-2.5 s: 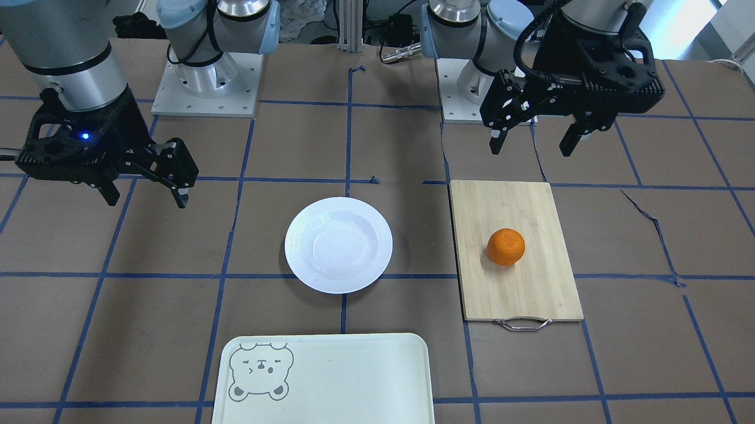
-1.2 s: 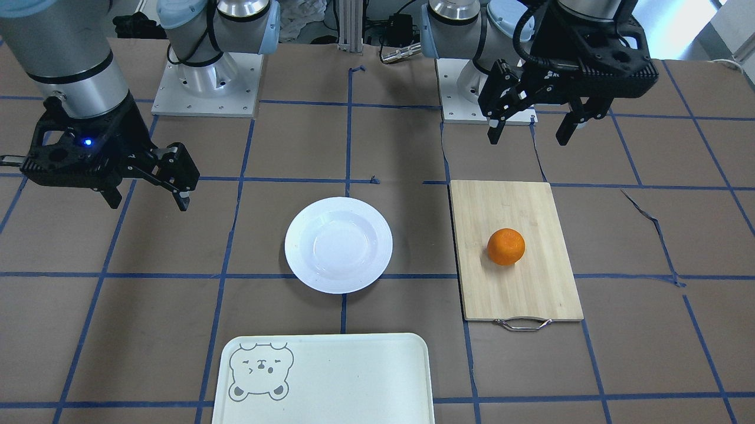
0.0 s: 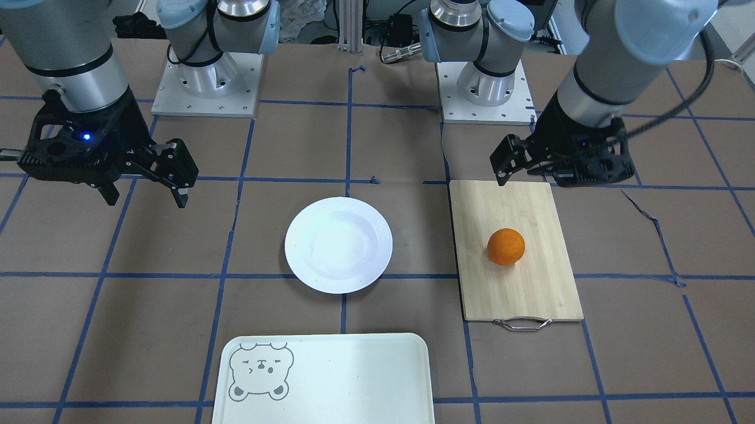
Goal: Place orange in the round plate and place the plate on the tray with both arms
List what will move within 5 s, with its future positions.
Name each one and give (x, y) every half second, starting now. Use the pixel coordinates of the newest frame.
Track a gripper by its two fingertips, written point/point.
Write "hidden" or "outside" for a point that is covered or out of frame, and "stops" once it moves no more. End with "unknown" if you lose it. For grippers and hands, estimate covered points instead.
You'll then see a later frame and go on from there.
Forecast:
orange: (506, 246) (506, 246) (506, 246) (507, 247) (462, 244) (403, 240) (366, 236) (342, 236) stops
robot's left gripper: (551, 173)/(500, 178) (540, 215)/(497, 223) (533, 230)/(492, 238) (524, 244)/(493, 250) (502, 245)/(472, 250) (419, 231)/(388, 237) (357, 225)/(326, 231) (385, 225)/(343, 236) (465, 190)/(410, 203) (492, 142)/(432, 148) (503, 138)/(444, 140)
robot's right gripper: (182, 205)/(119, 202) (182, 205)/(119, 202) (183, 204)/(120, 202) (185, 205)/(122, 203) (187, 206)/(125, 204) (189, 206)/(127, 204) (189, 206)/(127, 204) (192, 206)/(130, 204) (194, 206)/(133, 204) (196, 206)/(136, 204) (213, 210)/(159, 208)

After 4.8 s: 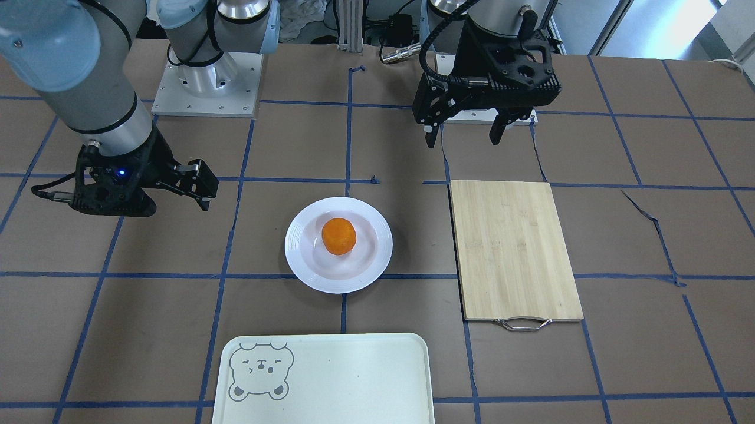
orange: (339, 236) (339, 236) (339, 236) (339, 236) (338, 235) (338, 235) (337, 234) (339, 232) (340, 229) (340, 231) (327, 315)
round white plate: (339, 245) (339, 245) (339, 245) (339, 245) (339, 245) (339, 244) (339, 244) (337, 241) (335, 237) (333, 240) (316, 323)
robot's left gripper: (492, 138)/(433, 142) (517, 139)/(458, 141) (523, 138)/(463, 140) stops
robot's right gripper: (205, 206)/(148, 204) (233, 223)/(183, 224) (280, 246)/(239, 251) (320, 249)/(286, 257) (317, 265)/(282, 273) (316, 261)/(281, 268) (318, 252)/(284, 256) (317, 244)/(297, 247) (308, 229)/(305, 229) (302, 230)/(299, 230) (284, 285)/(281, 284)

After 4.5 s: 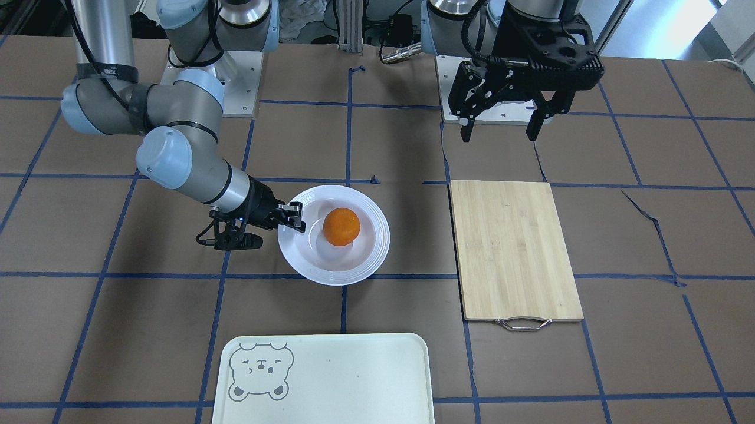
orange: (341, 226) (328, 310) (329, 362) (340, 390) (341, 404) (333, 405) stops
round white plate: (334, 234) (317, 318) (314, 368) (319, 391) (322, 402) stops
robot's right gripper: (303, 229)/(300, 229) (285, 278)/(282, 278) (282, 367)/(279, 366) (286, 379)/(283, 377) (274, 398)/(245, 380) (216, 404)/(167, 393) (172, 320)/(109, 310) (170, 249)/(103, 240) (181, 227)/(114, 218) (194, 215)/(130, 208) (192, 216)/(126, 209)

